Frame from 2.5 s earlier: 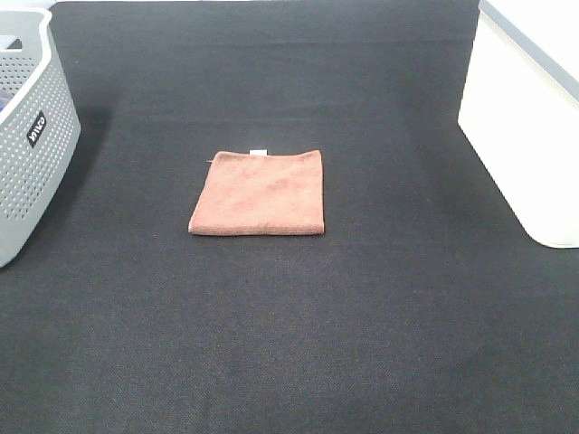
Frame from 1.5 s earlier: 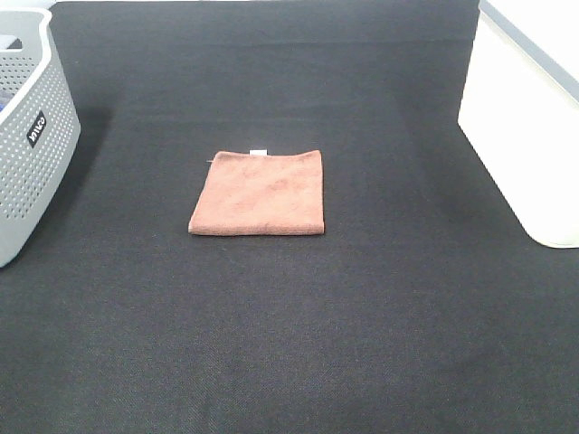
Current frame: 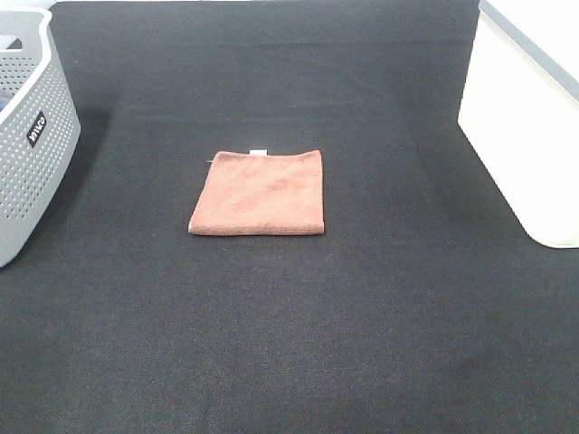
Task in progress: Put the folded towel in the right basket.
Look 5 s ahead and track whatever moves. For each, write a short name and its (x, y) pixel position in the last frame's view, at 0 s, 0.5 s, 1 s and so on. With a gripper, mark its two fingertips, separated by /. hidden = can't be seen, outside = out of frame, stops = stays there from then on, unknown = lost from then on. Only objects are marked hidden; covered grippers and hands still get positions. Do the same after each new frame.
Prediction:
black robot gripper: outside outside outside outside outside outside outside (332, 132)/(383, 141) (307, 165)/(350, 181) (302, 180)/(342, 196) (300, 191)/(324, 194)

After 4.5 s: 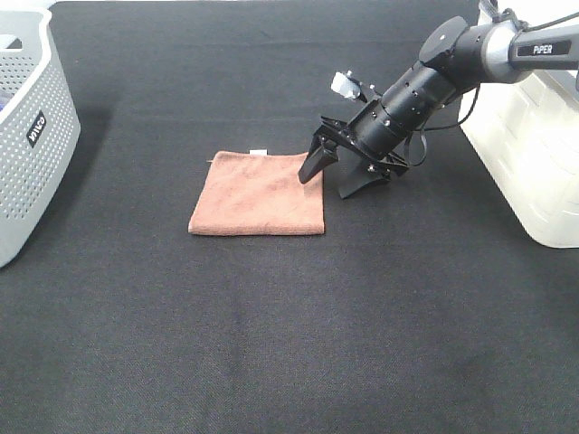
folded orange towel: (261, 194) (261, 194) (279, 182) (332, 127) (411, 50) (532, 14) (555, 27) hidden hidden hidden hidden
black robot gripper: (302, 181)/(342, 196) (300, 192)/(322, 194) (310, 155)/(321, 156) (329, 88)/(335, 89) outside outside outside outside outside outside outside

